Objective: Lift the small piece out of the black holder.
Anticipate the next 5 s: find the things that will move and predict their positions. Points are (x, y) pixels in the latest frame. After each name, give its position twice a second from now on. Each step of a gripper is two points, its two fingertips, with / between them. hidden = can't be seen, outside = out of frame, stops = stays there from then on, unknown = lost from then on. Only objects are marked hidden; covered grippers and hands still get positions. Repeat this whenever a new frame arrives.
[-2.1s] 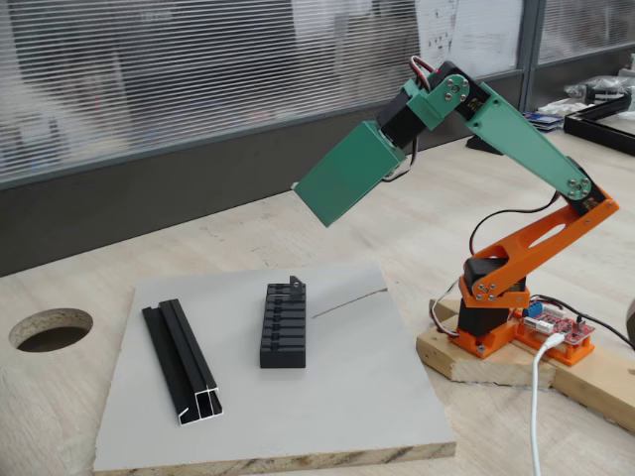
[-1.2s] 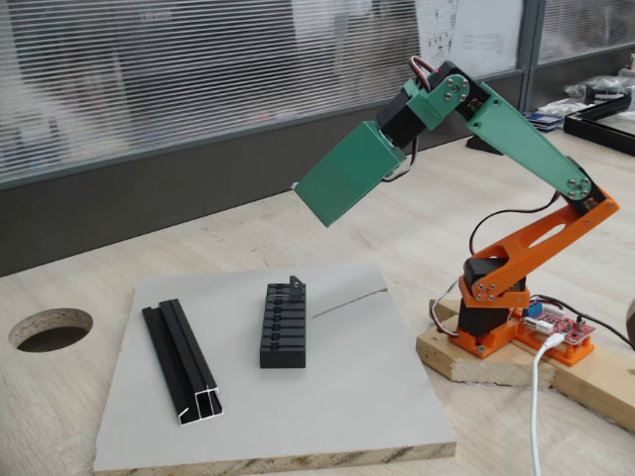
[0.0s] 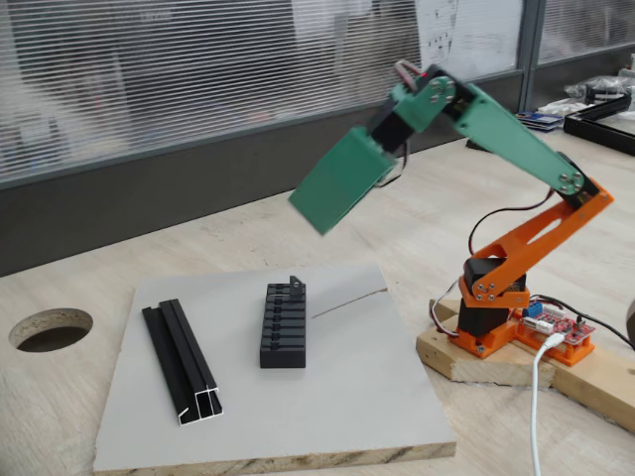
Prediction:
gripper: (308, 238)/(309, 238) (306, 252)/(306, 251) (311, 269)/(311, 268) (315, 268)/(316, 268) (322, 260)/(323, 260) (323, 260)/(324, 259) (326, 278)/(335, 264) (329, 280)/(331, 263) (334, 297)/(334, 280) (312, 282)/(316, 264) (311, 282)/(316, 264)

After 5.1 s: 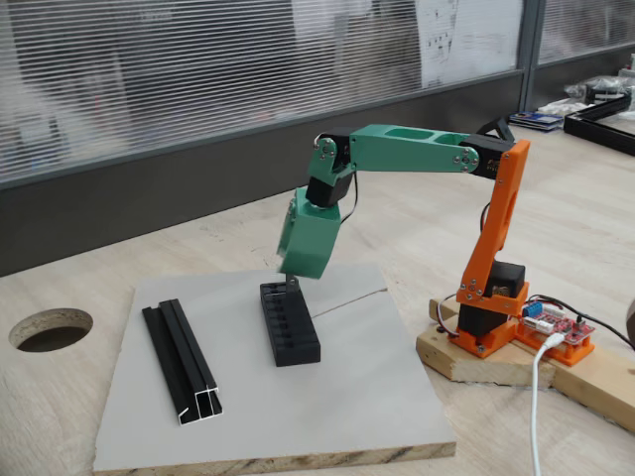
gripper: (308, 286)/(311, 268) (325, 286)/(324, 268) (330, 293)/(325, 276) (310, 287)/(307, 268) (309, 286)/(306, 267) (319, 292)/(314, 274) (322, 301)/(317, 284) (311, 290)/(307, 272) (315, 292)/(309, 275) (318, 296)/(310, 278) (318, 297)/(310, 280)

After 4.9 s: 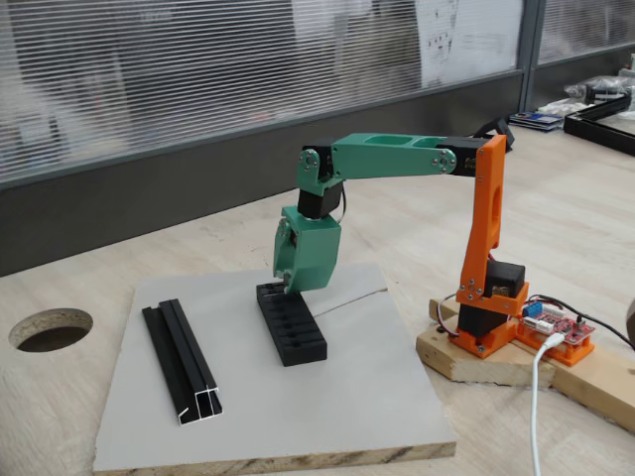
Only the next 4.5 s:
small metal bracket: (284, 287) (281, 290) (280, 288) (280, 281) (279, 261) (280, 213) (284, 173) (285, 163) stops
gripper: (318, 297)/(310, 279) (319, 297)/(313, 283) (319, 295)/(319, 295) (317, 290)/(317, 290) (310, 264)/(310, 264) (307, 216)/(307, 216) (315, 181)/(315, 181) (308, 177)/(308, 177) stops

